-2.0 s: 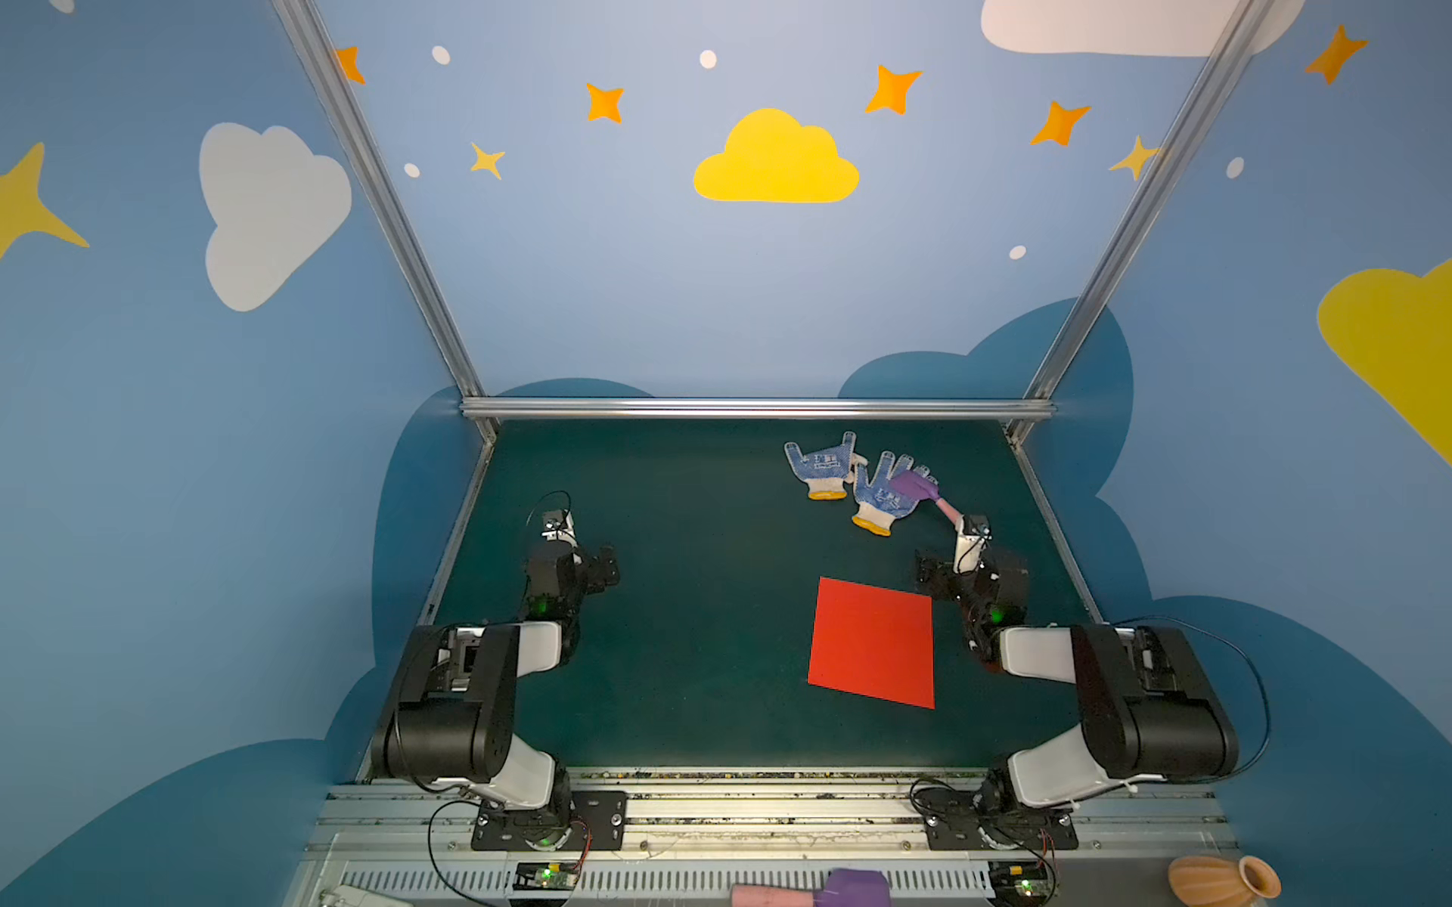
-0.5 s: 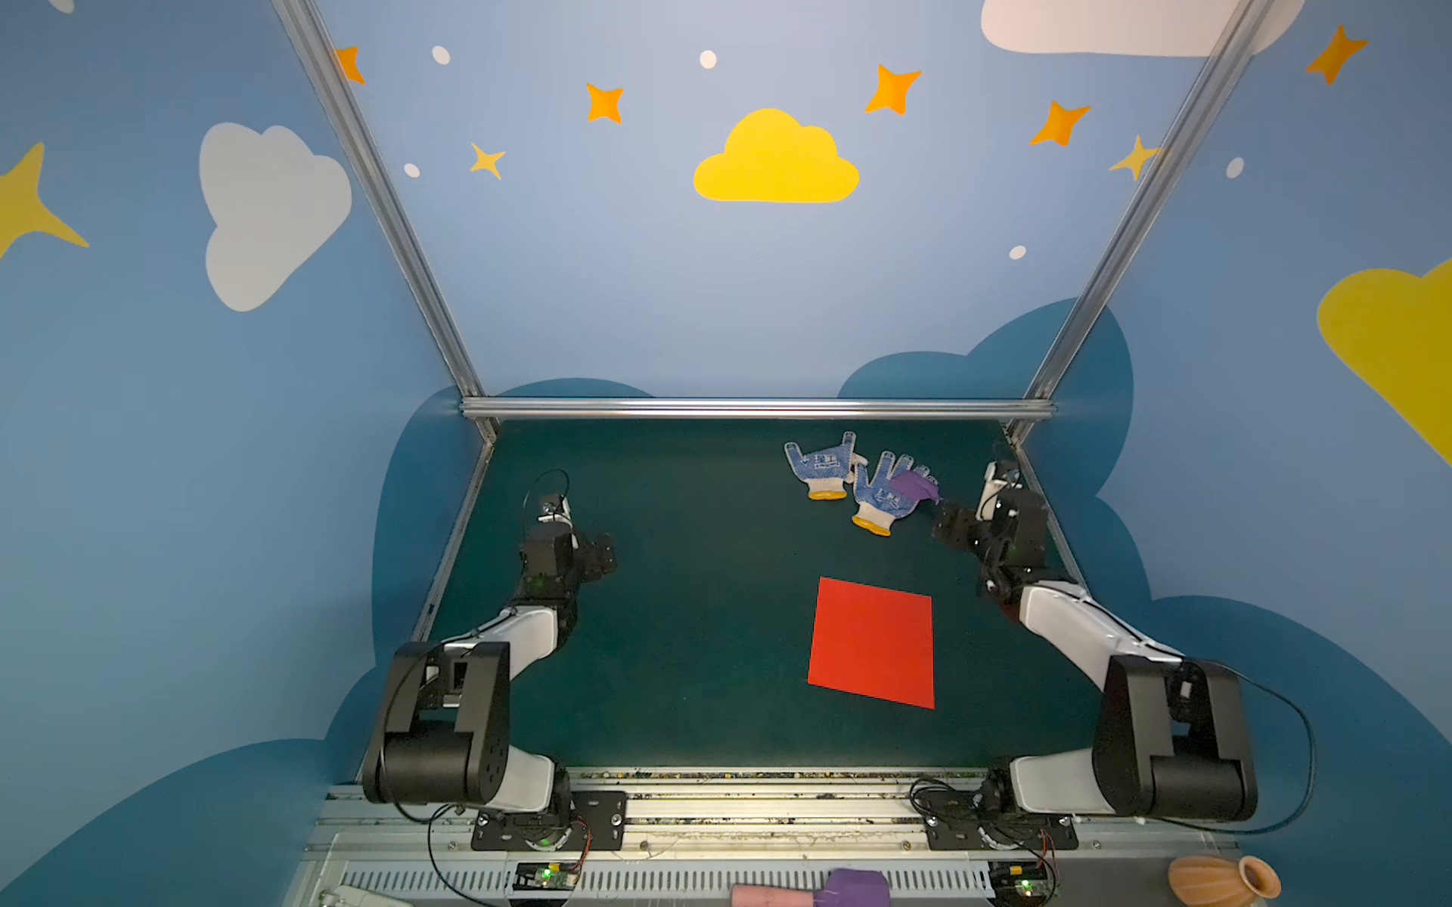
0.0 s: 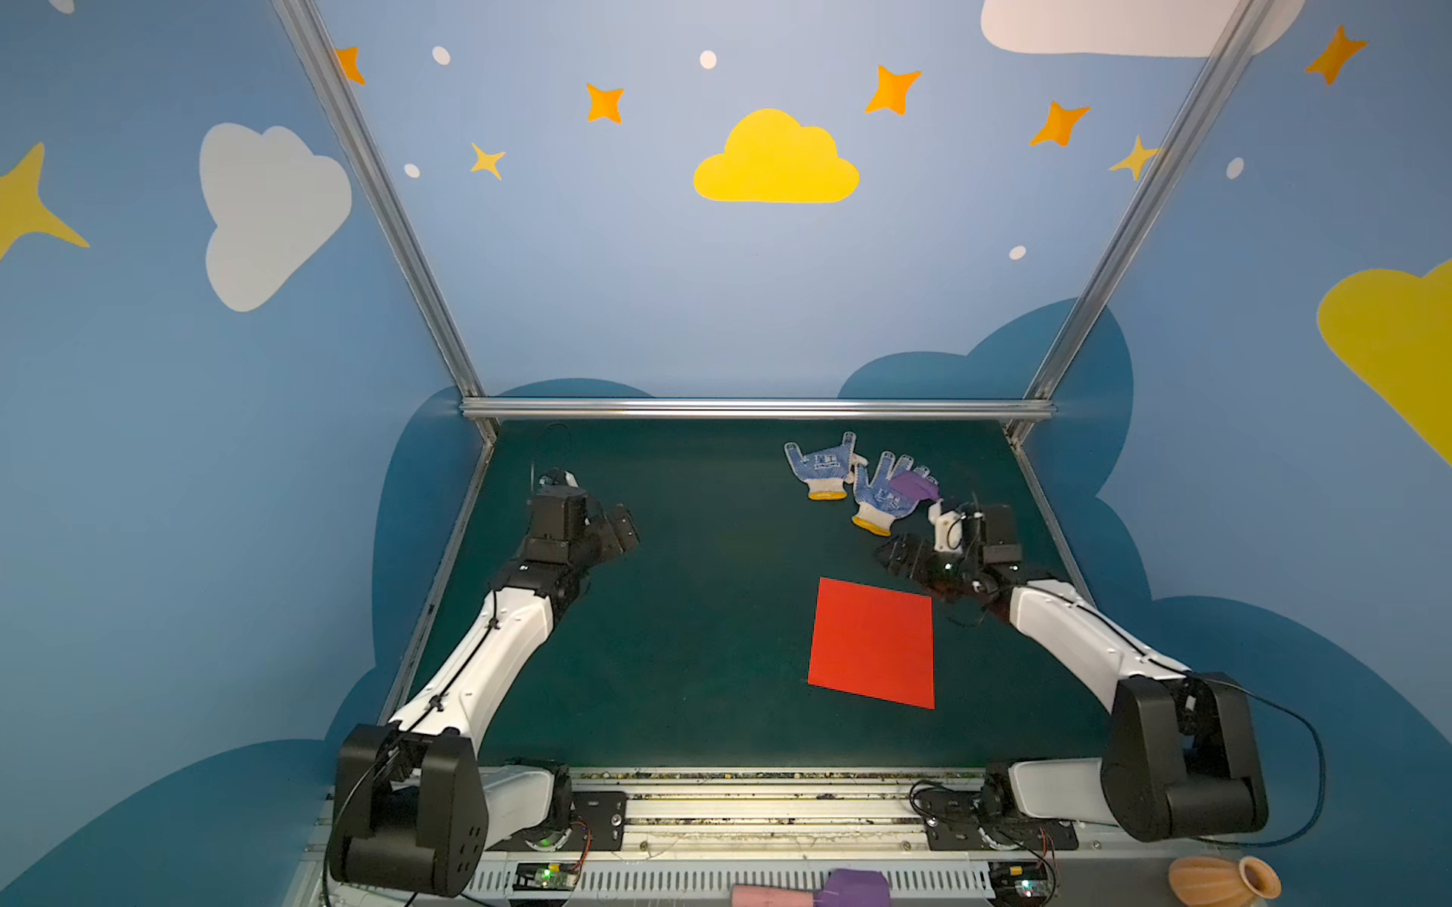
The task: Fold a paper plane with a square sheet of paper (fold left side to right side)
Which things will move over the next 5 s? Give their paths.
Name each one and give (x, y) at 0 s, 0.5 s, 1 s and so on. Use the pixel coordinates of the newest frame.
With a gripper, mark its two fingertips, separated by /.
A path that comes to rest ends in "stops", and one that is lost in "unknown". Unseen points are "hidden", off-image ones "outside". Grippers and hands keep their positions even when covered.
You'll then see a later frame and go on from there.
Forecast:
left gripper: (626, 510)/(638, 540) (633, 558)/(644, 585) (638, 559)/(649, 587) (670, 559)/(677, 590) (760, 560)/(761, 597) (857, 599)/(846, 637) (853, 601)/(839, 639) (853, 601)/(839, 639) (852, 601)/(839, 639) (846, 600)/(835, 637) (839, 599)/(828, 633)
right gripper: (887, 540)/(878, 560) (851, 592)/(835, 619) (796, 592)/(784, 617) (780, 577)/(767, 602) (888, 570)/(878, 593) (923, 621)/(943, 662) (917, 623)/(936, 662) (899, 621)/(922, 656) (908, 616)/(931, 654) (899, 606)/(921, 641) (916, 603)/(944, 639)

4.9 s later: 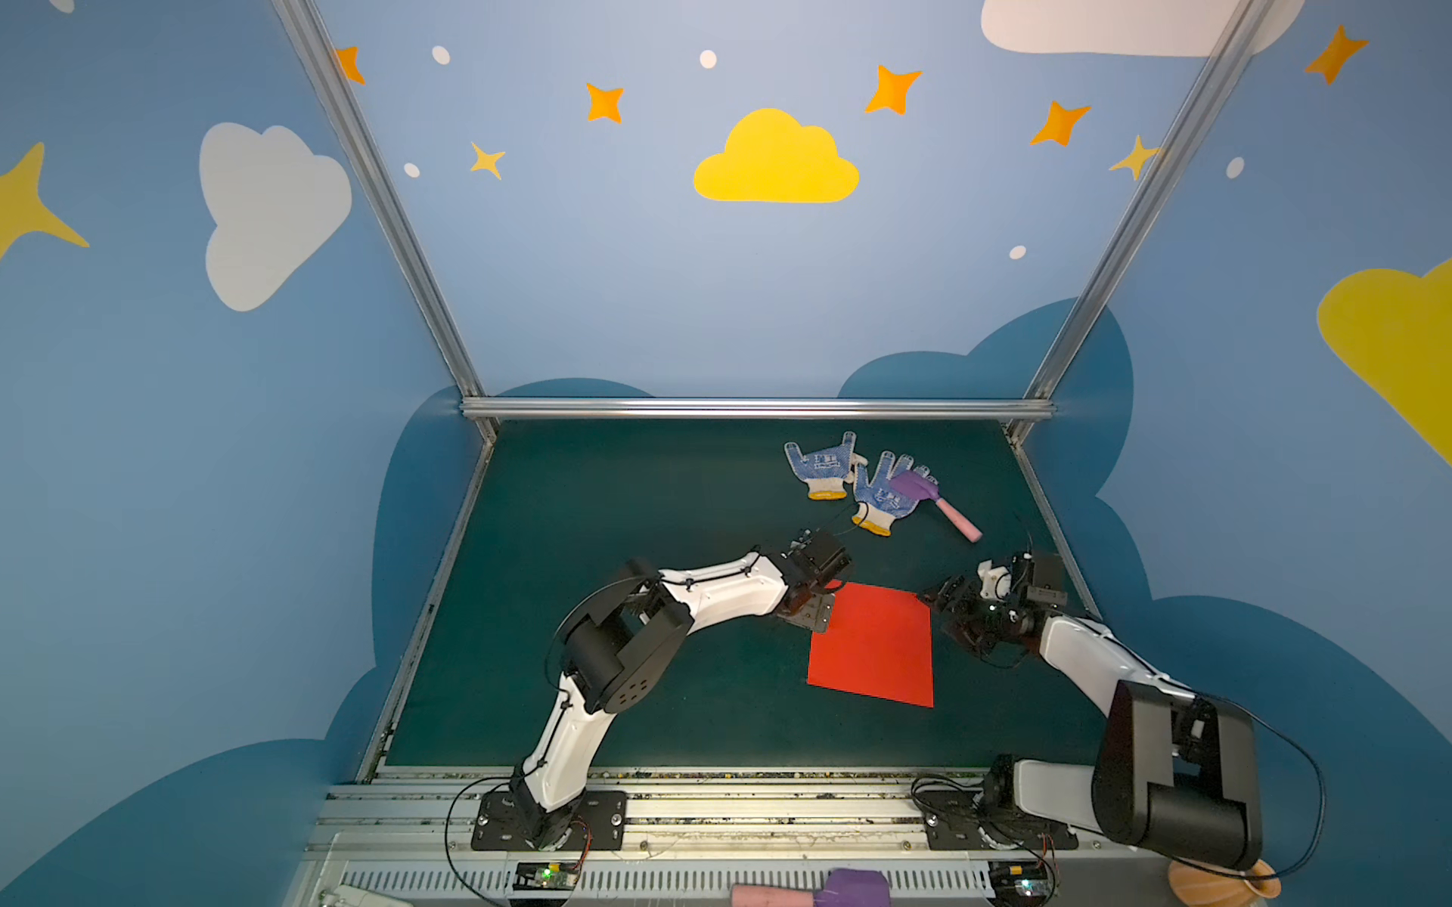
left gripper: (833, 596)/(824, 630) (855, 605)/(842, 642) (851, 608)/(837, 644) (846, 611)/(833, 647) (841, 608)/(829, 645) (835, 599)/(825, 635) (828, 590)/(821, 626) (839, 605)/(841, 639) (850, 613)/(857, 645) (838, 617)/(844, 651) (836, 630)/(844, 660)
right gripper: (919, 596)/(946, 633) (910, 621)/(937, 655) (898, 632)/(927, 667) (886, 643)/(917, 679) (878, 638)/(909, 672) (884, 623)/(913, 655) (889, 608)/(917, 639) stops

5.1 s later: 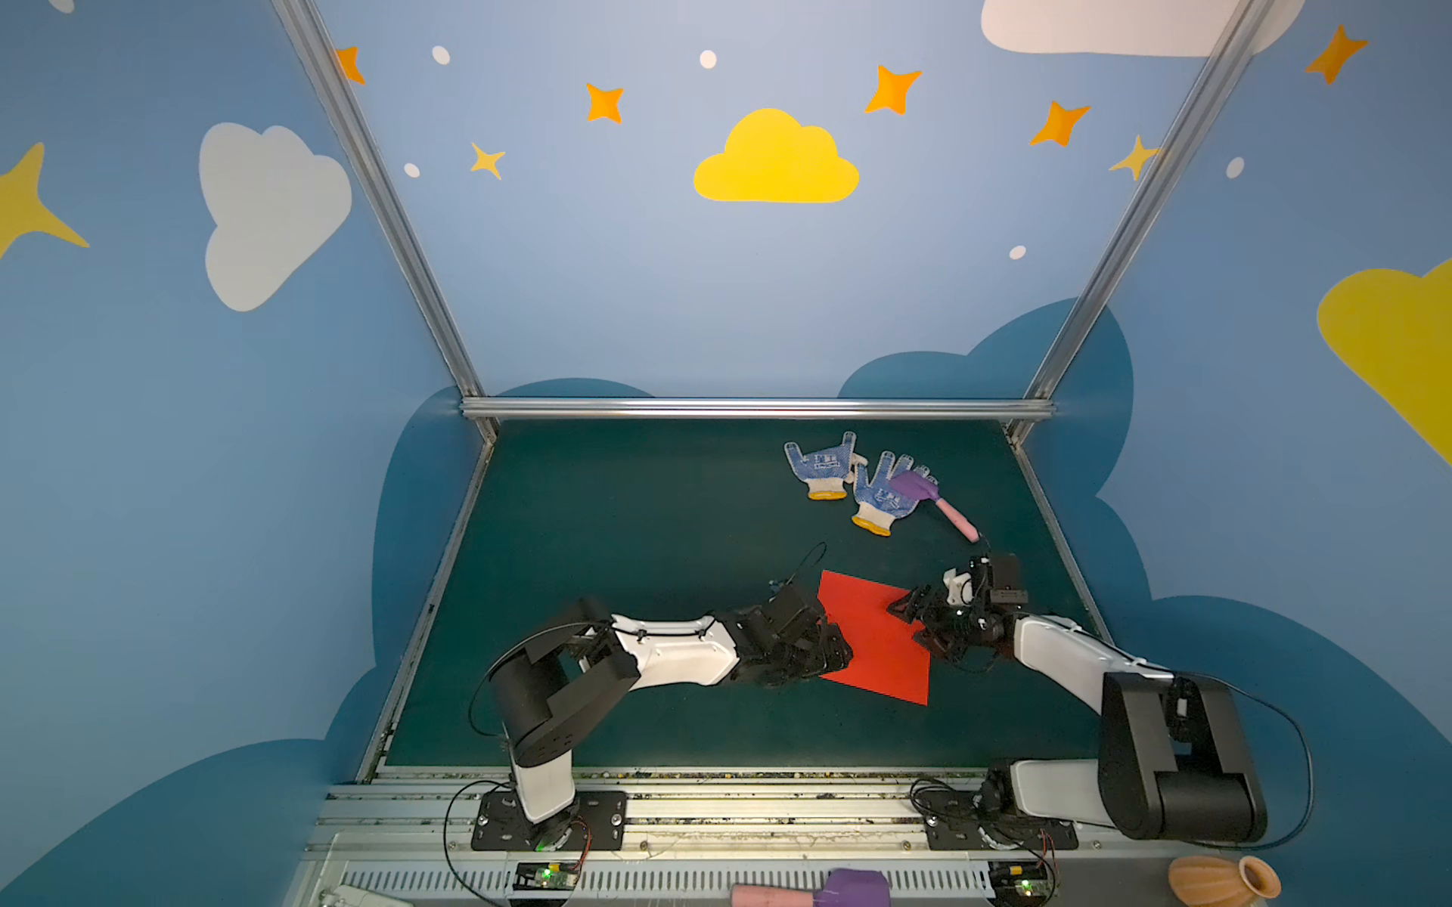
red square paper: (871, 637) (874, 635) (872, 635) (859, 628) (831, 601) (780, 526) (814, 491) (834, 473) (823, 459) (813, 444) (805, 439)
left gripper: (839, 633)/(849, 662) (855, 628)/(862, 658) (854, 601)/(862, 620) (832, 595)/(837, 607) (803, 580)/(803, 587) (780, 513)/(780, 519) (814, 456)/(814, 460) (834, 457)/(834, 462) (822, 442)/(822, 446) (811, 427)/(811, 431) (802, 424)/(802, 428)
right gripper: (889, 608)/(917, 639) (889, 608)/(917, 639) (889, 608)/(917, 639) (886, 602)/(915, 634) (879, 581)/(906, 612) (868, 523)/(874, 555) (853, 486)/(856, 520) (855, 458)/(857, 501) stops

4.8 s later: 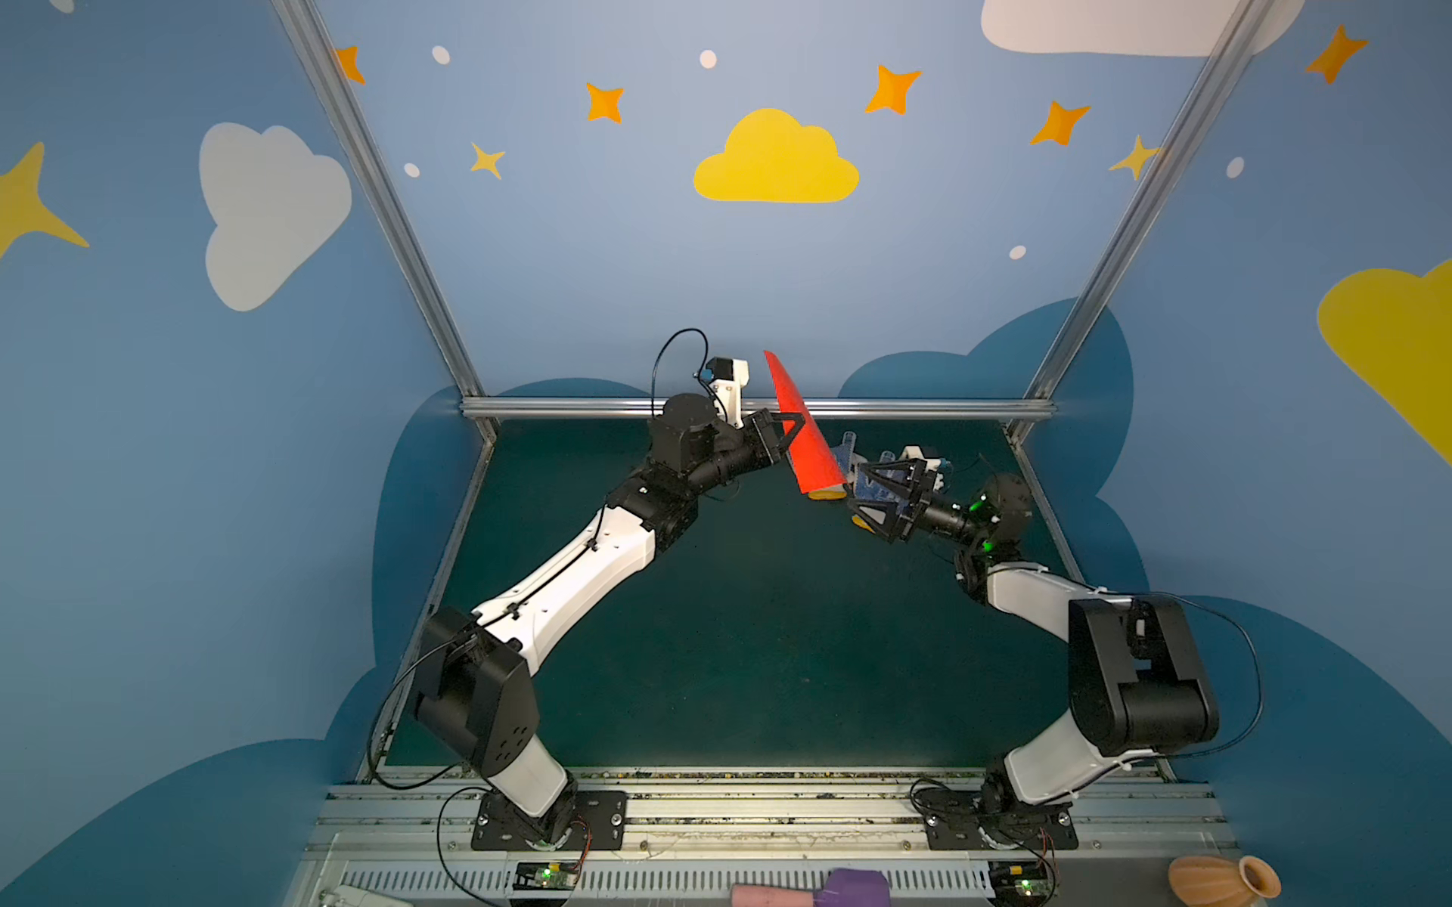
red square paper: (803, 435) (809, 445) (815, 455) (806, 467) (816, 475) (825, 491) (820, 487) (811, 470) (829, 463) (843, 469) (817, 526)
left gripper: (803, 415)/(803, 419) (799, 437)/(800, 442) (795, 460)/(797, 464) (785, 475)/(787, 479) (744, 495)/(748, 524) (724, 505)/(720, 543) (733, 491)/(727, 518) (746, 470)/(745, 481) (772, 463)/(772, 468) (778, 463)/(778, 467) (761, 507)/(761, 511)
right gripper: (860, 469)/(853, 508) (860, 465)/(855, 505) (860, 462)/(857, 502) (857, 466)/(858, 484) (852, 444)/(853, 449) (826, 455)/(826, 460) (820, 443)/(820, 447) (828, 407)/(828, 411) (849, 393)/(849, 398) (862, 401)/(862, 406) (869, 474)/(874, 486)

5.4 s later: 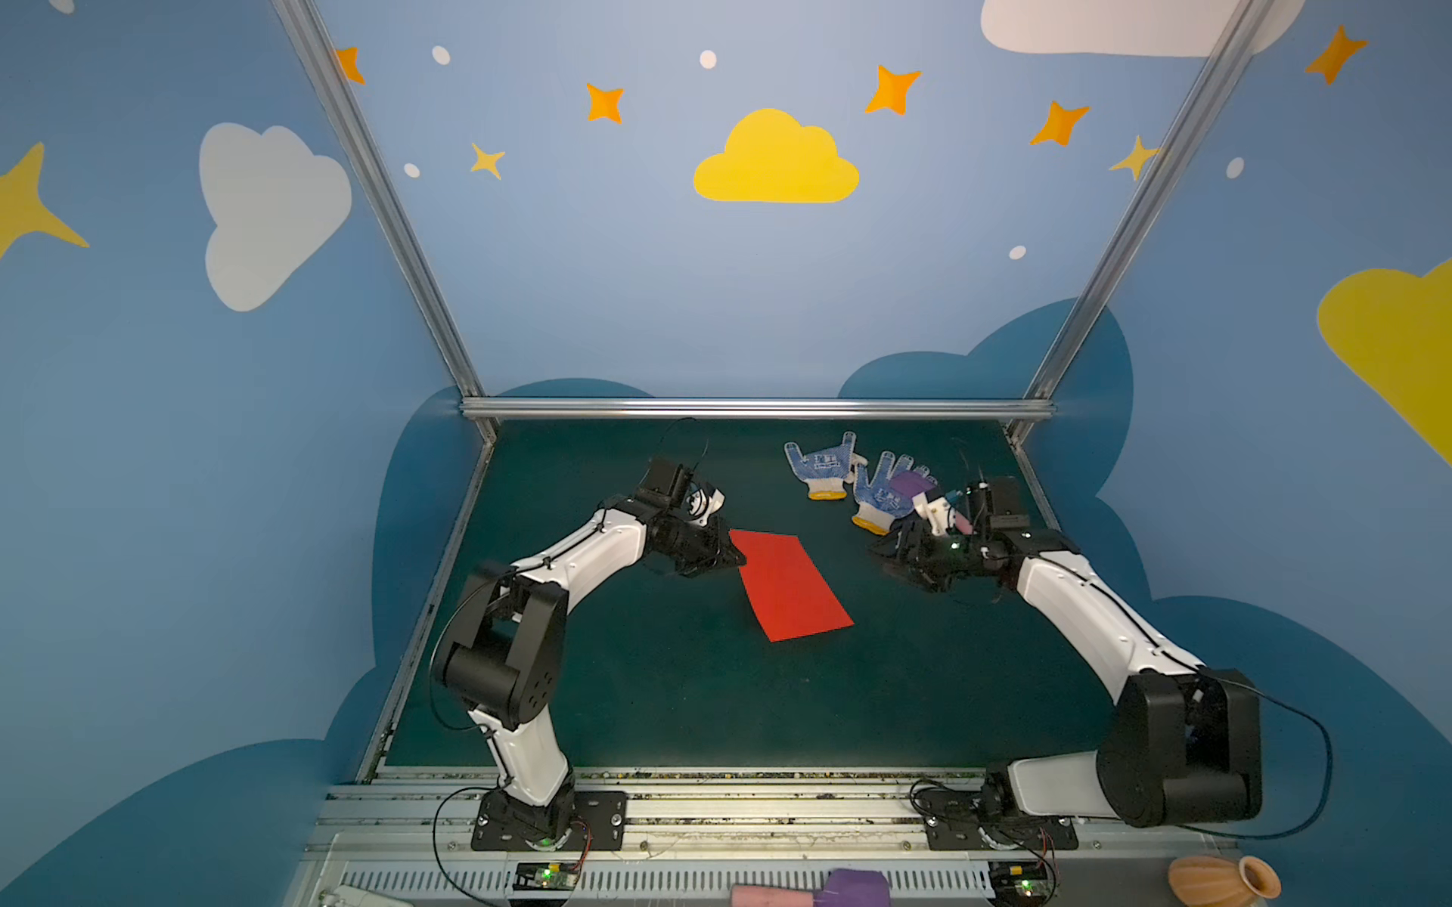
red square paper: (787, 585) (762, 612) (756, 618) (764, 620) (775, 622) stops
left gripper: (744, 556)/(744, 560) (724, 573)/(721, 578) (719, 575)/(715, 579) (742, 579)/(738, 584) (774, 584)/(769, 589) (801, 587)/(796, 592) (802, 589)/(797, 593) (797, 592)/(792, 597) (792, 597)/(788, 602) stops
right gripper: (874, 549)/(885, 569) (818, 588)/(831, 598) (802, 590)/(807, 595) (799, 590)/(803, 594) (802, 590)/(807, 594) (808, 590)/(812, 594) (808, 599)/(811, 604) (797, 621)/(800, 625) stops

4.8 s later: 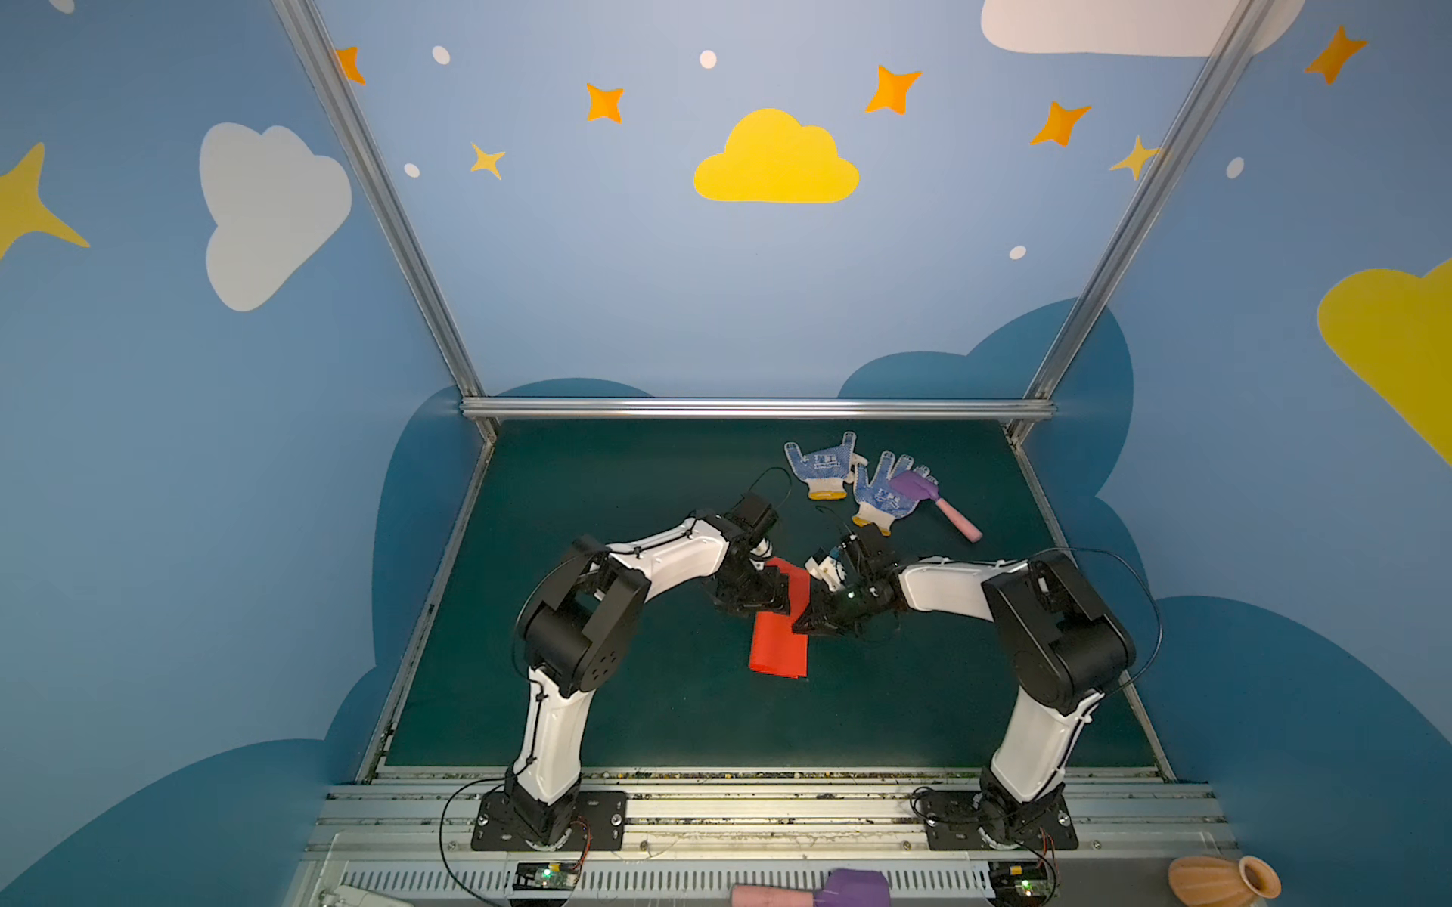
right gripper: (794, 628)/(799, 633) (796, 605)/(801, 610) (837, 574)/(839, 587) (836, 575)/(839, 587) (826, 578)/(833, 587) (816, 578)/(821, 586) (815, 568)/(819, 575) (819, 552)/(824, 559) (817, 565)/(821, 571) (817, 582)/(821, 588) (817, 592)/(821, 599)

